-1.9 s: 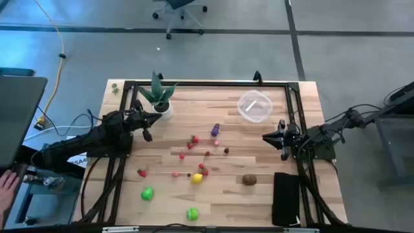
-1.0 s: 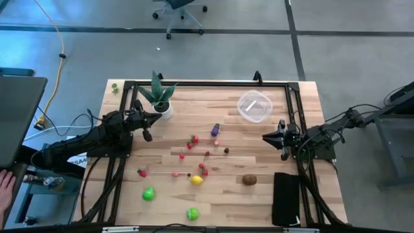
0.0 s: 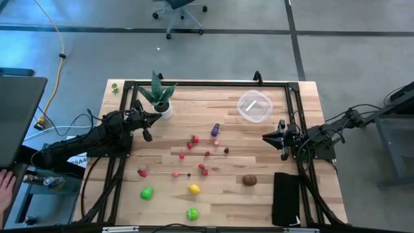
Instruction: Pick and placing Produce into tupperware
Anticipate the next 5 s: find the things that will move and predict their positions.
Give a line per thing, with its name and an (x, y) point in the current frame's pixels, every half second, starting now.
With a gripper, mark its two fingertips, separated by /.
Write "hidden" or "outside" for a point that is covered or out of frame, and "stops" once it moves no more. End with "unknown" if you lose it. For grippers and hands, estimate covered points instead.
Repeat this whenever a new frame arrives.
yellow lemon: (193, 189) (195, 187) (197, 182) (197, 180) (197, 181) (196, 185) (194, 188) (195, 187) (196, 183) (197, 180) (197, 180)
robot's right gripper: (262, 139)/(262, 137) (262, 139)/(262, 137) (262, 139)/(262, 137) (262, 139)/(262, 137) (262, 139)/(262, 137) (262, 139)/(262, 137) (262, 139)/(262, 137) (262, 139)/(262, 137) (262, 139)/(262, 137) (270, 117)/(271, 116) (291, 96)/(291, 96)

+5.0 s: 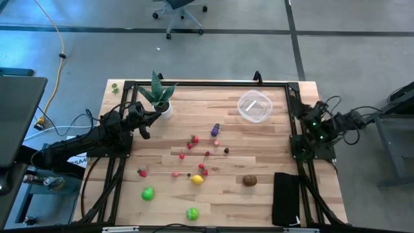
clear plastic tupperware: (255, 106) (255, 106) (255, 106) (255, 106) (252, 113) (242, 127) (232, 131) (219, 131) stops
small purple eggplant: (215, 129) (215, 129) (215, 129) (215, 129) (215, 129) (215, 129) hidden hidden (199, 131) stops
small pink berry: (216, 142) (216, 142) (216, 142) (216, 142) (216, 142) (216, 142) (216, 142) (208, 146) stops
yellow lemon: (197, 180) (196, 182) (195, 185) (195, 187) (195, 188) (195, 188) (195, 188) (195, 188) (195, 187) (196, 184) (196, 183)
robot's right gripper: (291, 96)/(291, 96) (291, 81)/(292, 81) (261, 102)/(263, 102) (248, 111)/(250, 110) (241, 122)/(243, 122) (228, 134)/(230, 134) (217, 134)/(218, 133) (204, 132)/(205, 131) (211, 127)/(212, 126) (228, 114)/(230, 112) (240, 136)/(240, 134)

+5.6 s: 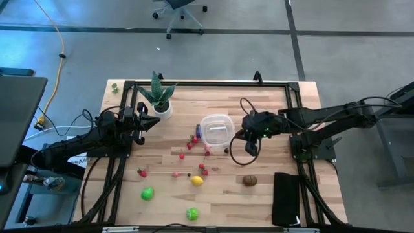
robot's right gripper: (235, 138)/(236, 136) (256, 162)/(256, 157) (253, 185)/(254, 173) (250, 188)/(251, 176) (249, 190)/(250, 178) (248, 188)/(249, 178) (243, 186)/(244, 176) (216, 158)/(217, 147) (210, 132)/(212, 124) stops

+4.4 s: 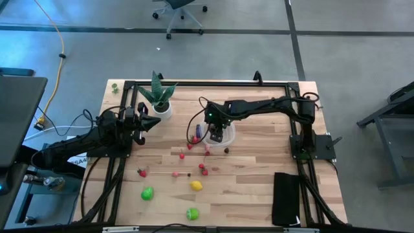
dark blackberry: (226, 150) (226, 150) (226, 150) (226, 150) (226, 150) (226, 150) (226, 150) (226, 150) (226, 154) (224, 138) hidden
robot's right gripper: (212, 133)/(214, 125) (212, 134)/(214, 125) (214, 131)/(218, 121) (222, 150)/(229, 141) (226, 156)/(233, 148) (224, 155)/(231, 147) (222, 153)/(228, 147) (223, 153)/(227, 149) (223, 158)/(226, 155) (220, 141)/(222, 137) (224, 134)/(226, 130)

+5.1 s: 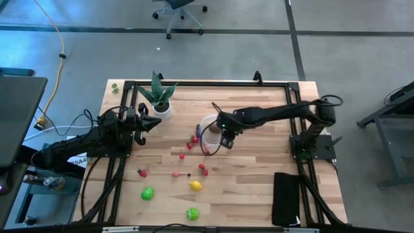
red strawberry: (204, 172) (204, 172) (204, 172) (204, 172) (204, 172) (204, 172) (204, 172) (204, 173) (206, 167) (208, 162) (215, 144)
robot's right gripper: (224, 135)/(226, 131) (223, 140)/(225, 135) (223, 139)/(225, 132) (212, 152)/(214, 144) (208, 175)/(211, 167) (204, 177)/(207, 169) (202, 177)/(204, 169) (202, 176)/(203, 168) (202, 175)/(203, 169) (201, 174)/(203, 168) (212, 146)/(215, 140)

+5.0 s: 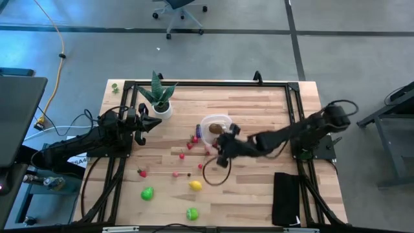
red strawberry: (215, 144) (220, 136) (219, 138) (220, 138) hidden (220, 138) (220, 138) (220, 138) (220, 138) (220, 138) hidden
robot's right gripper: (212, 146)/(215, 140) (218, 140)/(219, 135) (218, 141)/(220, 136) (218, 141)/(220, 135) (210, 148)/(211, 140) (198, 168)/(199, 161) (200, 171)/(200, 163) (200, 171)/(201, 164) (200, 171)/(201, 165) (200, 170)/(200, 166) (199, 164)/(199, 160)

